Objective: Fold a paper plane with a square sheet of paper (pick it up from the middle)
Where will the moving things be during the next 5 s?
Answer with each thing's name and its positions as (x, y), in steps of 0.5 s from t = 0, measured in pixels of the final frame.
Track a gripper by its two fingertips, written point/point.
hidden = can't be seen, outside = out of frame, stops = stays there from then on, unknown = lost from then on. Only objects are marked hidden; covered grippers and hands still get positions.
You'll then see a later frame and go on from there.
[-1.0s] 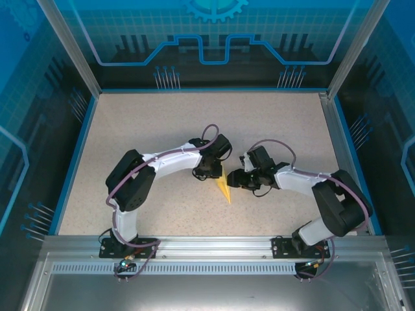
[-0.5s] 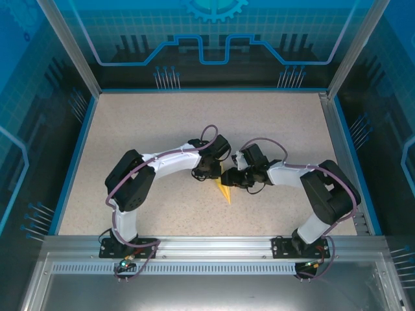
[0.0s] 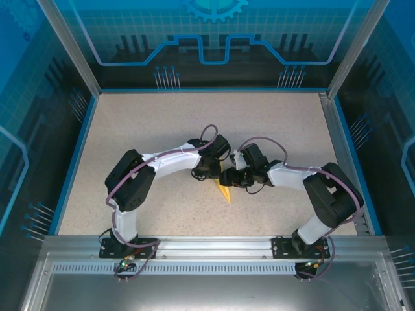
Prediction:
yellow paper plane: (220, 179) (220, 179) (220, 179) (220, 173) (219, 170) (216, 174) (215, 173) stops
robot's left gripper: (207, 176)/(212, 176) (206, 175)/(211, 175) (207, 175)/(212, 175) (195, 166)/(202, 164) (179, 168)/(186, 165) (179, 167)/(186, 164) (180, 167)/(187, 164) (179, 166)/(187, 163) (172, 160)/(182, 156) (128, 150)/(150, 141) (121, 147)/(144, 141)
robot's right gripper: (219, 182)/(227, 183) (218, 185)/(223, 185) (219, 186)/(222, 186) (222, 178)/(223, 178) (220, 179)/(221, 179) (217, 181)/(221, 181) (217, 181)/(220, 181) (213, 176)/(218, 176) (225, 153)/(242, 152) (287, 151)/(307, 154) (270, 147)/(289, 145)

